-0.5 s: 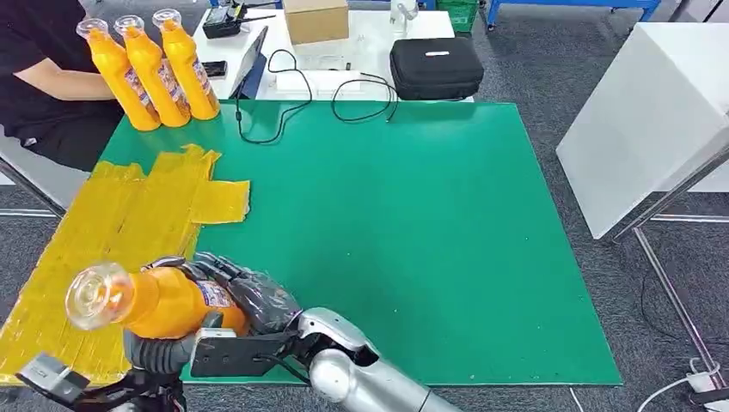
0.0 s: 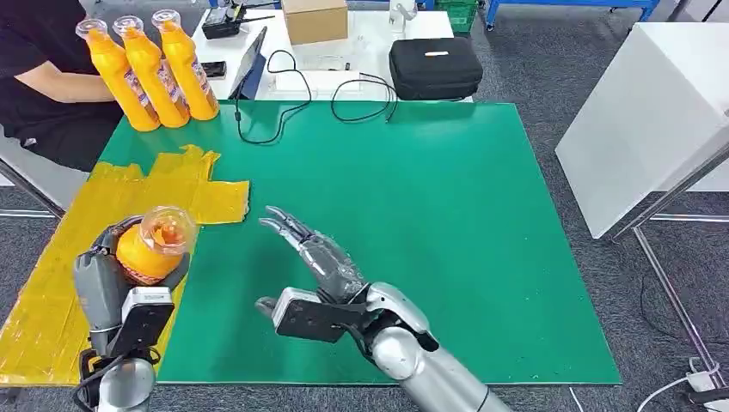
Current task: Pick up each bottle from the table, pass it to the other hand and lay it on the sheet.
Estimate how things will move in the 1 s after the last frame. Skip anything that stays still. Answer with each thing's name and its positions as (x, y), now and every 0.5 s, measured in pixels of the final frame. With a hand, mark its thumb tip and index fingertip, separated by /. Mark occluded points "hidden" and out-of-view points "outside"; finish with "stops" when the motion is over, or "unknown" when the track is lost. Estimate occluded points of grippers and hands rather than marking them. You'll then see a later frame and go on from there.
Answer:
orange juice bottle: (150, 250) (123, 269) (125, 297)
left robot hand: (186, 257)/(142, 219) (169, 273)/(153, 225) (163, 296)/(165, 258)
right robot hand: (259, 304)/(260, 221) (306, 275)/(289, 207) (351, 269)/(328, 198)

